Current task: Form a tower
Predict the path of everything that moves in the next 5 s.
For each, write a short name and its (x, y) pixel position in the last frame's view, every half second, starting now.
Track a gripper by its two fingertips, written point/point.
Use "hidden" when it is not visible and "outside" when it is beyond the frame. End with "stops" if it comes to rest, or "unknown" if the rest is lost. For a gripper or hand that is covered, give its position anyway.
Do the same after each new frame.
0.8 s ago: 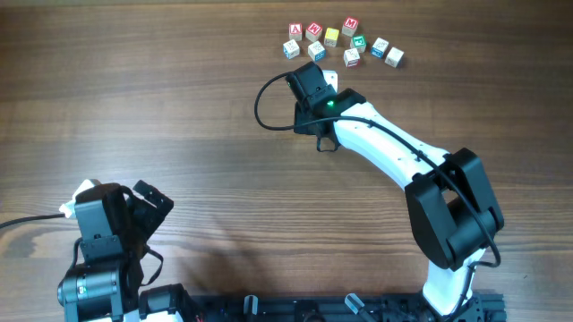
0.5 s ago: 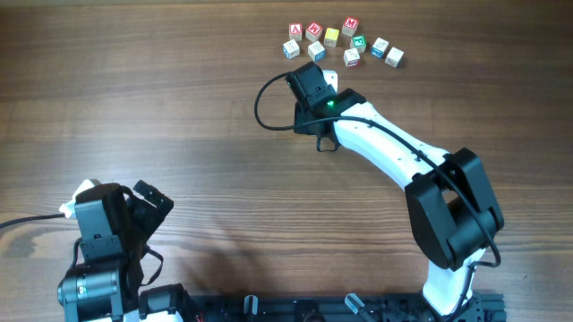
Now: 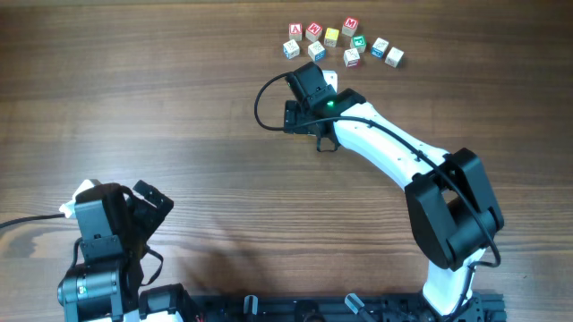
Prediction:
left gripper: (97, 202)/(141, 183) (97, 202)/(141, 183) (97, 202)/(141, 183) (97, 202)/(141, 183) (97, 202)/(141, 183) (97, 202)/(141, 183) (97, 202)/(141, 183) (97, 202)/(141, 183) (105, 190)/(153, 171) (123, 178)/(173, 163) (152, 171)/(201, 167)
right gripper: (298, 117)/(333, 119) (336, 101)/(378, 105) (374, 85)/(423, 91) (403, 80)/(459, 86) (412, 87)/(470, 90) (447, 72)/(509, 74) (471, 131)/(521, 146) (457, 154)/(500, 171) (453, 156)/(494, 173) stops

